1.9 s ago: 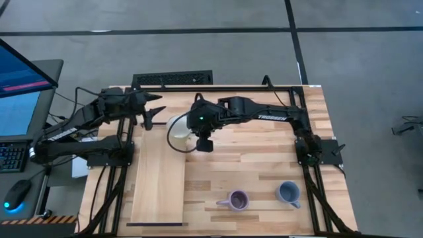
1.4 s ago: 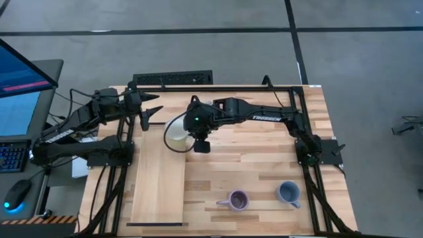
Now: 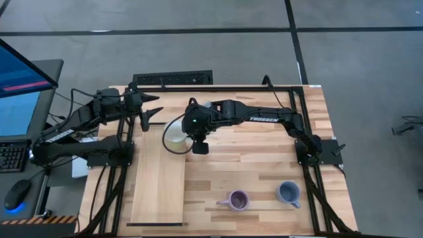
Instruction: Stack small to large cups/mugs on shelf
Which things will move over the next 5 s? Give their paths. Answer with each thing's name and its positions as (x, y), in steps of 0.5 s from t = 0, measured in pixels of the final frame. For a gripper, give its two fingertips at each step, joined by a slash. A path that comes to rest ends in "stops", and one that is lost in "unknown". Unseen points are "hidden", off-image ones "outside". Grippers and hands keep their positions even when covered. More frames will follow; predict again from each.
pale green and white mug: (177, 134) (176, 134) (174, 133) (174, 133) (173, 133) (173, 134) (172, 134) (171, 135) (170, 136) stops

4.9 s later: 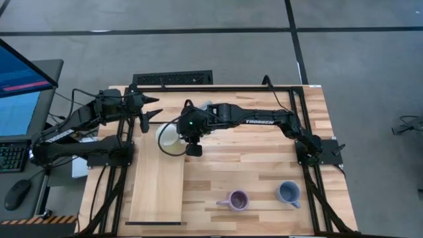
robot's left gripper: (159, 100)/(162, 109) (159, 100)/(162, 109) (159, 101)/(162, 110) (160, 101)/(162, 110) (159, 102)/(162, 111) (159, 102)/(162, 111) (159, 102)/(162, 111) (159, 102)/(162, 111) (159, 102)/(162, 111) (159, 102)/(162, 111) (153, 106)/(156, 115)
robot's right gripper: (182, 138)/(181, 134) (181, 141)/(181, 134) (179, 142)/(179, 134) (178, 143)/(178, 135) (175, 144)/(175, 135) (173, 143)/(173, 135) (172, 143)/(172, 134) (174, 143)/(174, 134) (184, 141)/(184, 132) (218, 132)/(219, 123) (239, 138)/(242, 130)

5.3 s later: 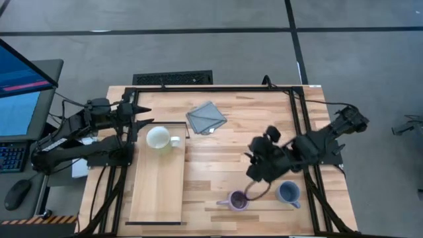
robot's left gripper: (152, 110)/(154, 119) (151, 113)/(152, 122) (140, 101)/(145, 109) (127, 92)/(134, 99) (113, 83)/(122, 88) (119, 87)/(127, 93) (122, 89)/(129, 96) stops
robot's right gripper: (245, 153)/(248, 145) (235, 188)/(239, 181) (223, 203)/(227, 196) (220, 206)/(223, 199) (220, 207)/(223, 200) (225, 220)/(228, 213) (219, 215)/(222, 209) (229, 217)/(232, 214) (239, 218)/(242, 216) (243, 213)/(246, 211) (244, 200)/(248, 198)

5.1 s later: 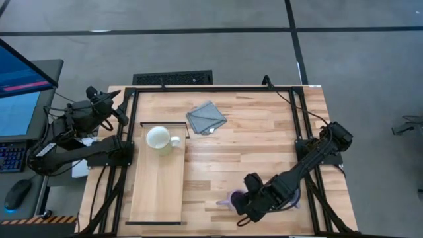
robot's right gripper: (245, 200)/(248, 198) (244, 200)/(248, 198) (242, 201)/(250, 198) (237, 206)/(246, 201) (236, 206)/(245, 201) (242, 199)/(252, 195) (243, 197)/(252, 193) stops

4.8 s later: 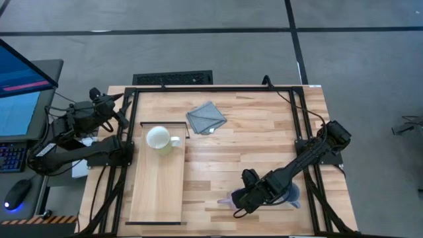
purple mug: (236, 200) (234, 198) (234, 198) (230, 190) (226, 181) (225, 173) (227, 170) (229, 169) (229, 168) stops
robot's right gripper: (243, 195)/(247, 193) (243, 193)/(245, 192) (243, 192)/(245, 191) (239, 184)/(240, 183) (235, 174)/(236, 172) (232, 162)/(233, 161) (231, 157)/(231, 155) (230, 158)/(230, 156) (227, 159)/(226, 157) stops

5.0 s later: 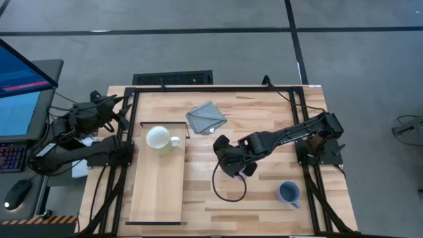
robot's left gripper: (125, 98)/(132, 104) (125, 98)/(132, 104) (125, 98)/(132, 104) (125, 98)/(132, 104) (125, 98)/(132, 104) (126, 99)/(133, 105) (126, 100)/(133, 106) (126, 101)/(133, 107) (126, 101)/(133, 107) (127, 106)/(133, 113) (130, 110)/(135, 117)
robot's right gripper: (227, 158)/(226, 157) (235, 161)/(233, 160) (236, 162)/(234, 161) (230, 163)/(228, 162) (230, 163)/(228, 162) (230, 163)/(225, 159) (228, 159)/(223, 155) (225, 157)/(220, 152) (219, 158)/(218, 150) (230, 161)/(234, 154) (237, 174)/(242, 168)

